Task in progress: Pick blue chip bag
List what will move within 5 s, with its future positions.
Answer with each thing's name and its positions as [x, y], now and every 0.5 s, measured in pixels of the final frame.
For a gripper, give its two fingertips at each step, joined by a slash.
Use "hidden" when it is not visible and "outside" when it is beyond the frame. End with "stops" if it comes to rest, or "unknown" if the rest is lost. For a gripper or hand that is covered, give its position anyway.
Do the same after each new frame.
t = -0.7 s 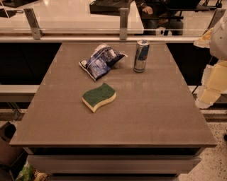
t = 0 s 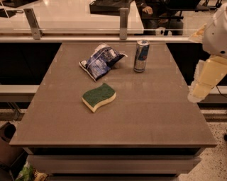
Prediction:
robot gripper: [193, 100]/[190, 39] [168, 89]/[167, 33] [143, 83]/[145, 31] [129, 81]/[130, 34] [119, 76]/[121, 35] [113, 71]/[115, 35] [110, 68]/[111, 37] [108, 71]/[108, 43] [106, 73]/[107, 50] [105, 73]/[106, 56] [105, 71]/[105, 61]

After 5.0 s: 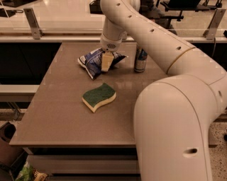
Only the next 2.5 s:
blue chip bag: [100, 62] [100, 62] [98, 59] [96, 53] [98, 44] [99, 39]
robot gripper: [105, 71]/[105, 61] [105, 71]/[105, 61] [103, 68]/[104, 58] [102, 61]/[103, 52] [103, 53]/[104, 45] [105, 48]/[106, 40]

